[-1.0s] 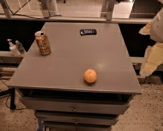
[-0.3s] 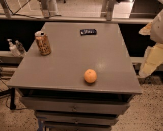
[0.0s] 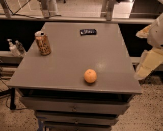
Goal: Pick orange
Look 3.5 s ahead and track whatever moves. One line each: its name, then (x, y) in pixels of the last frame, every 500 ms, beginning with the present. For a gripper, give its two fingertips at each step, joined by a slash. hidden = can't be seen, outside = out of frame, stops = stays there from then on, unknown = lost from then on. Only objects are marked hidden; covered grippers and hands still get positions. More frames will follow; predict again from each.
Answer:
orange: (90, 76) (90, 76) (90, 76) (90, 76) (90, 76) (91, 75) (92, 72) (93, 70)
robot gripper: (136, 35)/(136, 78) (120, 43)/(117, 84) (105, 50)/(100, 90) (97, 56)/(91, 93) (94, 61)/(88, 92) (90, 68)/(87, 83) (91, 66)/(88, 79) (92, 64)/(89, 77)

